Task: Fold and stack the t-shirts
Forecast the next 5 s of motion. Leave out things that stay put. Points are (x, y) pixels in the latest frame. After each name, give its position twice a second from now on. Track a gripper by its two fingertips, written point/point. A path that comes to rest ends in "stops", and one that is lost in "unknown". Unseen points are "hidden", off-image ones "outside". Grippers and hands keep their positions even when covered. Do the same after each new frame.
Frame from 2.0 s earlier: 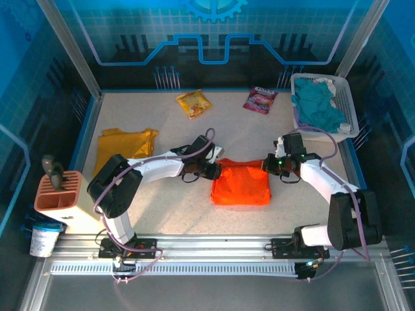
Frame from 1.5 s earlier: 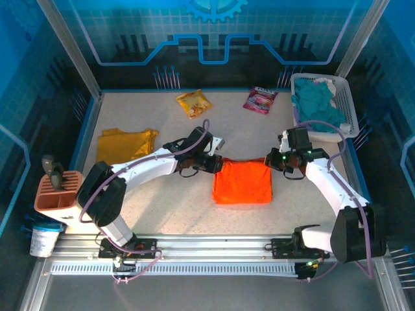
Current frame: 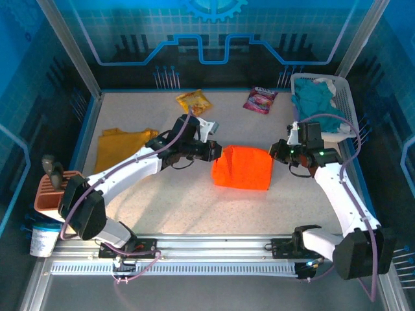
robot's left gripper: (222, 152)/(222, 152) (221, 149)/(222, 149) (221, 145)/(221, 145) (218, 142)/(222, 141) (212, 146)/(218, 144) (212, 169)/(221, 167) (217, 177)/(225, 176) (214, 169)/(225, 169) (217, 172)/(225, 172) (224, 173)/(224, 173) (222, 174)/(222, 174)
robot's right gripper: (271, 151)/(271, 151) (270, 146)/(270, 147) (266, 141)/(266, 141) (261, 136)/(266, 139) (259, 131)/(270, 138) (258, 156)/(271, 163) (255, 162)/(267, 168) (255, 163)/(267, 169) (255, 163)/(267, 169) (255, 163)/(266, 170) (256, 168)/(267, 174)

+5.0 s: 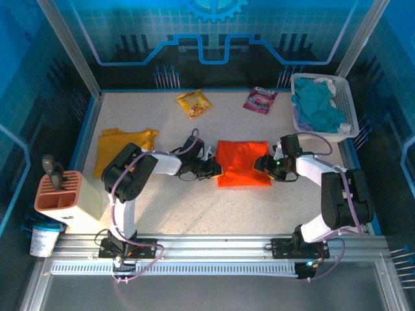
orange t-shirt: (243, 164) (243, 163) (243, 163) (240, 163) (235, 161) stops
robot's left gripper: (222, 174)/(222, 174) (216, 173)/(221, 170) (234, 166)/(237, 165) (230, 173)/(232, 172) (219, 166)/(222, 163) (229, 140)/(234, 136) (217, 143)/(220, 138) (212, 147)/(217, 142) (197, 155)/(208, 151) (203, 161)/(215, 158) (208, 165)/(219, 162)
robot's right gripper: (256, 168)/(267, 174) (257, 165)/(268, 171) (246, 159)/(255, 168) (242, 161)/(249, 171) (252, 157)/(259, 167) (248, 129)/(255, 140) (246, 134)/(253, 145) (247, 133)/(253, 144) (252, 129)/(259, 139) (255, 136)/(261, 147) (254, 140)/(260, 150)

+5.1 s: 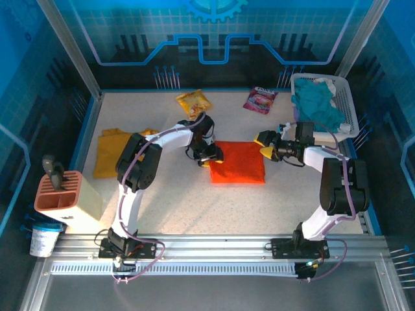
orange t-shirt: (237, 162) (240, 162) (215, 162) (174, 154) (142, 148) (137, 141) (132, 143) (130, 145) (128, 147) (125, 150) (121, 154)
robot's left gripper: (211, 166)/(221, 163) (217, 164)/(218, 164) (191, 163)/(191, 163) (157, 150)/(158, 151) (132, 140)/(132, 140) (126, 134)/(126, 134) (120, 136)/(121, 136) (118, 136)/(118, 136) (116, 137)/(116, 137) (100, 135)/(122, 138) (109, 128)/(134, 132)
robot's right gripper: (254, 140)/(260, 150) (255, 141)/(260, 151) (257, 142)/(262, 153) (256, 145)/(261, 156) (253, 147)/(258, 158) (251, 148)/(257, 160) (251, 149)/(257, 160) stops

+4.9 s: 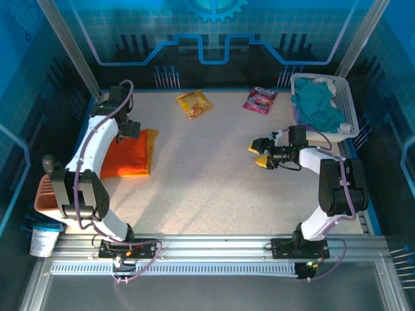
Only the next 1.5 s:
robot's left gripper: (105, 130)/(130, 133) (130, 137)/(153, 137) (140, 149)/(161, 151) (143, 146)/(163, 148)
robot's right gripper: (249, 149)/(255, 160) (254, 140)/(267, 148) (270, 150)/(293, 152) (275, 153)/(298, 153)

